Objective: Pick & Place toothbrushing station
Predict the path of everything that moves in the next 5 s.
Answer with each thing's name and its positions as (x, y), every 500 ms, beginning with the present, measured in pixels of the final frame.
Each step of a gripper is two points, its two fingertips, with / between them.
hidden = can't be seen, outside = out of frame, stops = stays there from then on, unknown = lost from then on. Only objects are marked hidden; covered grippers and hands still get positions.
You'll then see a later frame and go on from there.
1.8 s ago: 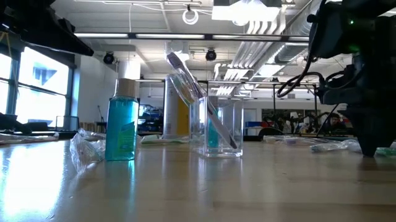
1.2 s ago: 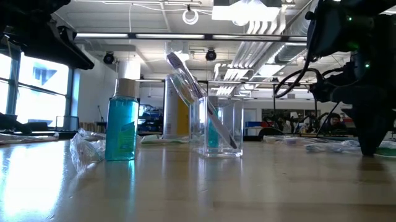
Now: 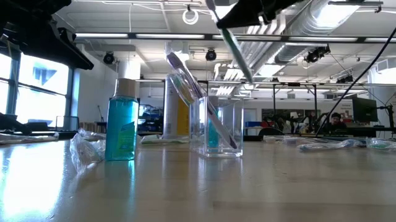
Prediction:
green wrapped toothbrush: (230, 41) (217, 43) (211, 61) (209, 84) (209, 92) (210, 97) (209, 103) (208, 109) stops
robot's right gripper: (216, 26)/(217, 26) (210, 22)/(210, 22) (204, 52)/(204, 52) (203, 66)/(204, 67) (204, 74)/(204, 75) (204, 80)/(205, 81) (203, 81)/(207, 87) (233, 41)/(228, 53) outside/(313, 17) outside outside

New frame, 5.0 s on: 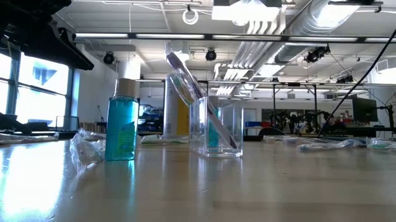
robot's right gripper: outside outside outside outside outside outside outside outside outside outside (381, 62)/(382, 65)

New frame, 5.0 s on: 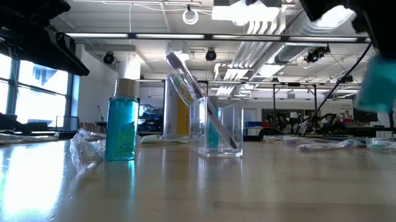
small blue mouthwash bottle: (381, 75) (284, 48) (256, 30) (228, 12) (216, 7) (208, 4) (200, 1) (199, 1) (199, 1) (195, 1) (179, 0)
robot's left gripper: (89, 71)/(85, 71) (91, 68)/(87, 67) (113, 38)/(110, 38) (142, 37)/(142, 35) (151, 14)/(147, 6) (178, 10)/outside (196, 9)/outside (200, 5)/outside (199, 4)/(199, 1) (196, 7)/(195, 5) outside
robot's right gripper: (381, 62)/(382, 65) (286, 43)/(288, 47) (250, 46)/(252, 49) (231, 8)/(232, 13) outside outside outside outside outside outside outside

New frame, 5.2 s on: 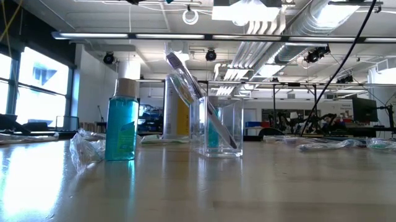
small blue mouthwash bottle: (170, 0) hidden hidden hidden (209, 0) (231, 22) (234, 56) (225, 73) (222, 80) stops
robot's left gripper: outside outside outside outside outside (172, 12)/(168, 6) (156, 41)/(143, 41) (118, 24)/outside (116, 31)/(78, 1) (114, 33)/(77, 4) (114, 34)/(77, 4)
robot's right gripper: outside outside outside outside outside (250, 26)/(250, 30) (238, 56)/(237, 58) (232, 81)/(229, 81) (232, 84)/(229, 85) stops

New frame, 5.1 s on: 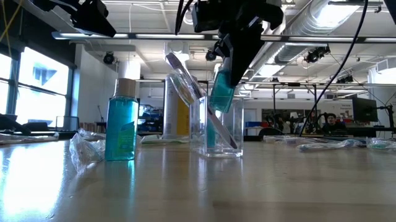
small blue mouthwash bottle: (225, 82) (226, 97) (226, 106) (225, 110) (220, 121) stops
robot's left gripper: (114, 33)/(77, 4) (114, 34)/(77, 4) (114, 38)/(77, 11) (113, 41)/(76, 14) (113, 42)/(75, 15) (113, 42)/(75, 16) (112, 43)/(74, 17) (107, 50)/(70, 27) (101, 60)/(66, 39) (101, 65)/(66, 46) (103, 62)/(68, 42)
robot's right gripper: (233, 85)/(231, 87) (231, 89)/(228, 91) (233, 110)/(230, 111) (231, 109)/(228, 111) (228, 109)/(225, 111) (228, 109)/(225, 110) (227, 97)/(226, 97) (263, 67)/(263, 67) (283, 31)/(283, 31) (302, 65)/(302, 65) (305, 102)/(313, 101)

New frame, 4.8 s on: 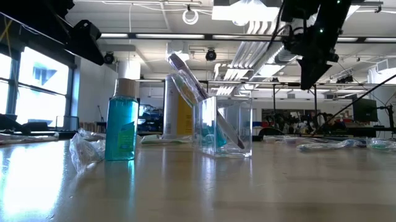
dark wrapped toothbrush: (314, 142) (314, 142) (314, 142) (313, 142) (303, 126) (273, 70) (238, 5) (230, 36) (228, 61) (213, 86) (205, 84)
light wrapped toothbrush: (329, 146) (329, 146) (329, 146) (323, 146) (318, 147) stops
robot's left gripper: (103, 62)/(68, 42) (103, 63)/(68, 42) (103, 62)/(68, 43) (103, 62)/(67, 43) (104, 62)/(68, 43) (106, 62)/(73, 44) (106, 81)/(73, 72) (106, 82)/(73, 74) (106, 83)/(75, 74) (106, 93)/(74, 88) (122, 35)/outside
robot's right gripper: (303, 90)/(307, 89) (308, 120)/(319, 118) (305, 146)/(312, 142) (308, 149)/(310, 149) (284, 127)/(284, 127) (259, 24)/(259, 25) outside (231, 9)/(230, 11) (225, 37)/(225, 39) (224, 42)/(221, 54) (231, 27)/(225, 42)

